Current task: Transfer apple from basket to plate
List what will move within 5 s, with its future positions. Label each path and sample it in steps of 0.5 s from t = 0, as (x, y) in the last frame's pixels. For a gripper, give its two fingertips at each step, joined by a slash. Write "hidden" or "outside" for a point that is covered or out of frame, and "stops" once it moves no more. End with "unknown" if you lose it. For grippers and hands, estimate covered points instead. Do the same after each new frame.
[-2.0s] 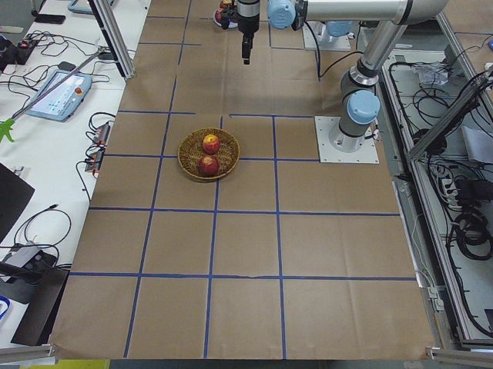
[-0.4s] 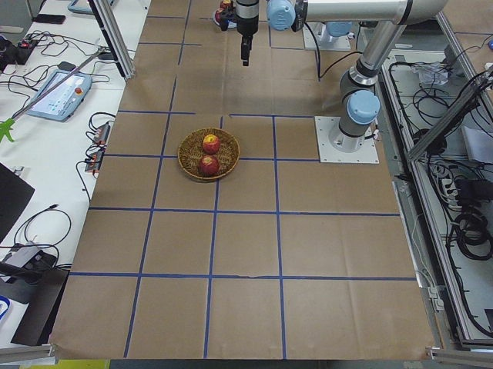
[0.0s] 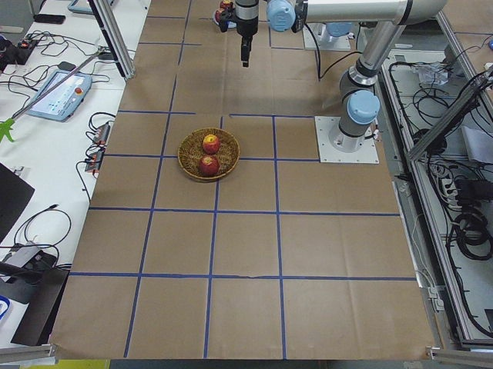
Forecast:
red-yellow apple: (211, 144) (211, 144) (211, 144) (211, 144) (211, 141) (210, 131) (209, 122) (213, 97) (221, 66) (222, 67) (223, 70)
robot's left gripper: (246, 67)/(249, 52) (240, 83)/(246, 68) (218, 121)/(227, 106) (208, 143)/(217, 128) (208, 148)/(217, 133) (210, 155)/(218, 140) (209, 145)/(213, 136) (214, 99)/(215, 91) (223, 74)/(223, 67) (224, 75)/(225, 69) (225, 79)/(225, 71)

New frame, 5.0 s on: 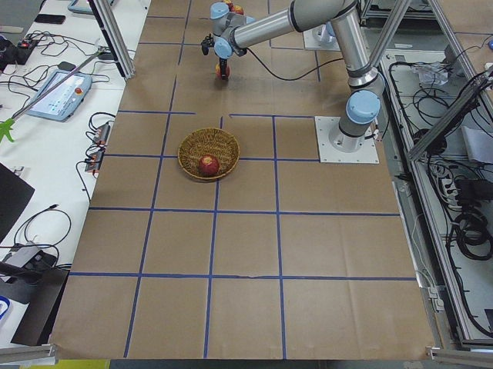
red-yellow apple: (223, 71) (223, 71) (223, 71) (223, 71) (223, 71) (223, 71) (223, 71) (222, 70) (221, 66) (219, 62) hidden
robot's left gripper: (225, 79)/(225, 71) (223, 74)/(224, 63) (223, 57)/(225, 45) (236, 53)/(241, 40) (253, 54)/(257, 40) (253, 63)/(256, 48) (252, 64)/(255, 49) (252, 62)/(255, 47) (257, 60)/(260, 45) (262, 59)/(265, 44) (264, 59)/(266, 44)
robot's right gripper: outside outside outside outside (230, 14)/(233, 3) (225, 47)/(228, 35) (223, 66)/(226, 55) (221, 76)/(223, 64) (222, 78)/(224, 67) (218, 66)/(220, 58) (217, 33)/(218, 27)

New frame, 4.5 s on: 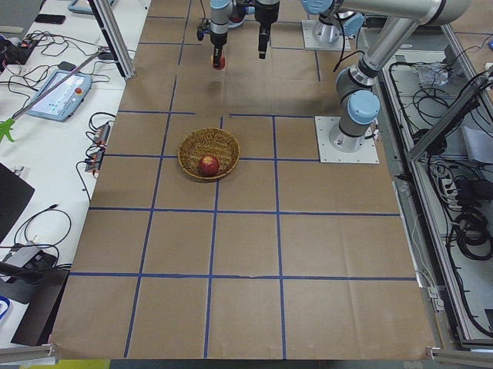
red-yellow apple: (219, 62) hidden hidden hidden hidden hidden hidden (226, 4) stops
robot's left gripper: (262, 59)/(265, 44) (264, 59)/(266, 44) (263, 64)/(266, 48) (252, 62)/(257, 47) (247, 62)/(253, 47) stops
robot's right gripper: (218, 67)/(220, 60) (217, 36)/(218, 29) (223, 6)/outside outside (230, 0)/outside (227, 2)/outside (226, 5)/outside (227, 6)/outside outside outside outside

